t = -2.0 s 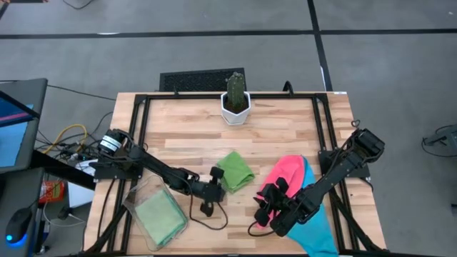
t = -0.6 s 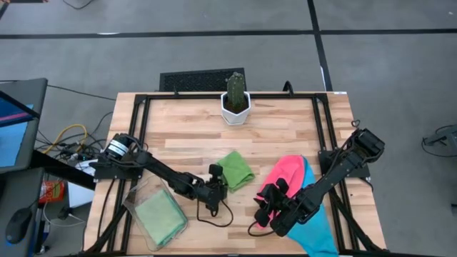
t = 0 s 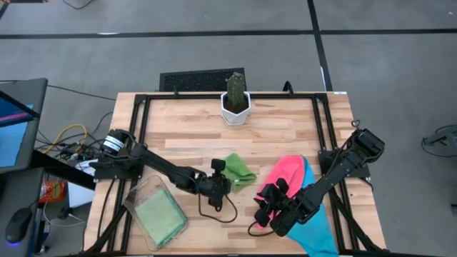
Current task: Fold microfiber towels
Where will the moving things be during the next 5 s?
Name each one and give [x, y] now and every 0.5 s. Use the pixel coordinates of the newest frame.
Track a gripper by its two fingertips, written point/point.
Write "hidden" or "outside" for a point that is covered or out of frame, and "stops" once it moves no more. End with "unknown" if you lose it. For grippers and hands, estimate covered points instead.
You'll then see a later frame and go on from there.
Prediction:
robot's left gripper: [230, 181]/[230, 181] [227, 184]/[227, 184] [228, 185]/[227, 190] [230, 182]/[230, 182] [235, 165]/[235, 165] [235, 158]/[235, 165] [227, 159]/[229, 165] [222, 165]/[223, 167] [222, 168]/[222, 169] [222, 168]/[222, 170] [223, 162]/[223, 162]
robot's right gripper: [254, 199]/[258, 194] [254, 199]/[258, 194] [254, 199]/[258, 194] [254, 199]/[258, 194] [254, 199]/[258, 194] [252, 196]/[257, 191] [241, 176]/[246, 171] [249, 174]/[253, 170] [238, 179]/[240, 175] [232, 191]/[233, 188] [233, 183]/[235, 181]

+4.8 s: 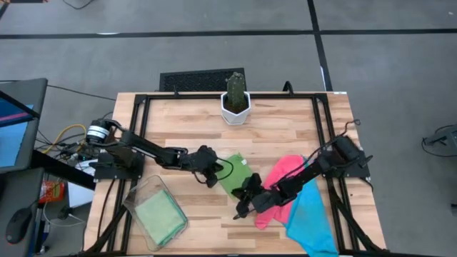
green towel: [234, 176] [234, 176] [234, 176] [233, 176] [233, 176] [233, 176] [232, 176] [231, 178] [226, 182] [206, 193] [183, 204]
robot's left gripper: [223, 167]/[224, 168] [227, 168]/[227, 168] [224, 172]/[224, 173] [222, 165]/[223, 167] [219, 165]/[222, 170] [216, 170]/[222, 176] [216, 173]/[220, 177] [220, 176]/[221, 177] [217, 182]/[217, 182] [193, 193]/[193, 193] [163, 207]/[164, 207]
robot's right gripper: [231, 192]/[232, 189] [237, 167]/[239, 165] [235, 167]/[238, 165] [244, 177]/[250, 172] [252, 179]/[261, 175] [252, 176]/[260, 171] [246, 181]/[255, 175] [247, 180]/[248, 179] [239, 183]/[240, 183] [205, 198]/[206, 198] [178, 211]/[179, 210]

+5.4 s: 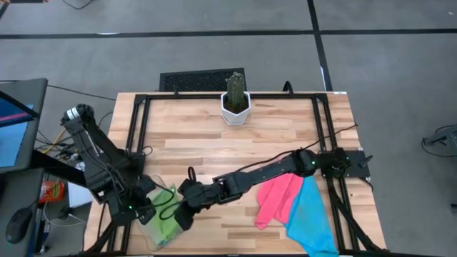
green towel: [165, 213] [163, 211] [158, 209] [157, 207] [155, 206] stops
robot's left gripper: [153, 207]/[153, 207] [149, 207]/[149, 207] [152, 210]/[152, 210] [143, 199]/[147, 204] [142, 199]/[147, 208] [158, 211]/[161, 221] [159, 213]/[161, 223] [159, 215]/[160, 217] stops
robot's right gripper: [174, 214]/[176, 211] [184, 220]/[189, 211] [184, 220]/[189, 211] [184, 221]/[189, 212] [188, 220]/[192, 210] [200, 213]/[204, 203] [203, 212]/[207, 202] stops

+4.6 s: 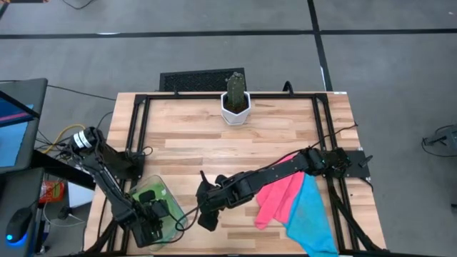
green towel: [154, 204] [154, 204] [154, 205] [155, 207] [158, 208] [162, 209] [166, 210] [172, 211] stops
clear plastic bin: [156, 213] [156, 213] [155, 215] [156, 215] [158, 215] [160, 215] [165, 216] [171, 217] stops
folded mint towel: [160, 217] [160, 218] [159, 220] [160, 220] [163, 220] [165, 220] [170, 221] [176, 222] stops
robot's left gripper: [160, 212]/[162, 221] [160, 214]/[161, 218] [158, 218]/[158, 219] [157, 214]/[157, 215] [163, 215]/[163, 215] [167, 214]/[167, 214] [168, 214]/[169, 215] [166, 215]/[167, 217] [168, 213]/[170, 216] [171, 212]/[174, 219] [166, 221]/[169, 232]
robot's right gripper: [204, 211]/[209, 202] [205, 211]/[209, 201] [205, 211]/[209, 201] [199, 213]/[203, 202] [185, 223]/[186, 220] [183, 229]/[183, 227] [180, 223]/[180, 223] [183, 220]/[183, 219] [182, 216]/[183, 215] [183, 213]/[184, 212] [187, 212]/[187, 211]

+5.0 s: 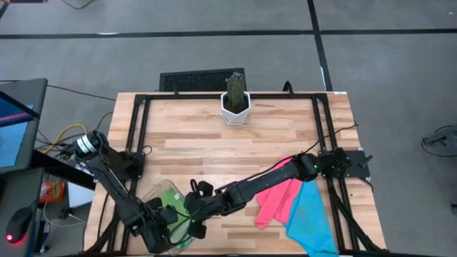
green towel: [173, 211] [172, 211] [172, 211] [172, 212] [173, 216] [175, 220] [178, 223] [179, 223] [176, 223] [171, 221] [169, 220]
robot's left gripper: [166, 221]/[169, 232] [169, 219]/[172, 230] [170, 220]/[172, 228] [170, 226]/[170, 226] [173, 230]/[173, 230] [178, 230]/[179, 233] [175, 229]/[178, 237] [183, 224]/[185, 230] [171, 216]/[174, 223] [165, 210]/[169, 220] [193, 204]/[197, 212]
robot's right gripper: [187, 212]/[187, 211] [187, 212]/[188, 210] [189, 211]/[189, 210] [190, 212]/[191, 210] [190, 212]/[191, 211] [192, 213]/[193, 211] [201, 205]/[201, 204] [207, 200]/[207, 199] [211, 200]/[211, 198] [246, 189]/[247, 186] [263, 218]/[268, 207]

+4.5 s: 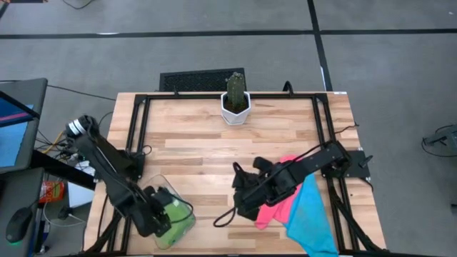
pink towel: [280, 190] [280, 190] [280, 190] [280, 190] [280, 190] [279, 189] [273, 189] [267, 186] [262, 184] stops
robot's left gripper: [165, 210]/[169, 220] [193, 204]/[197, 212] [213, 187]/[216, 195] [217, 186]/[218, 194] [228, 194]/[231, 202] [228, 194]/[231, 202] [227, 189]/[230, 198] [229, 192]/[232, 202] [229, 189]/[232, 198] [232, 199]/[232, 199] [228, 188]/[228, 188]
robot's right gripper: [246, 189]/[247, 186] [263, 218]/[268, 207] [270, 234]/[274, 222] [267, 230]/[269, 218] [267, 226]/[269, 215] [262, 217]/[263, 216] [250, 211]/[250, 211] [236, 190]/[236, 190] [234, 190]/[234, 189] [235, 190]/[235, 189] [236, 215]/[241, 208]

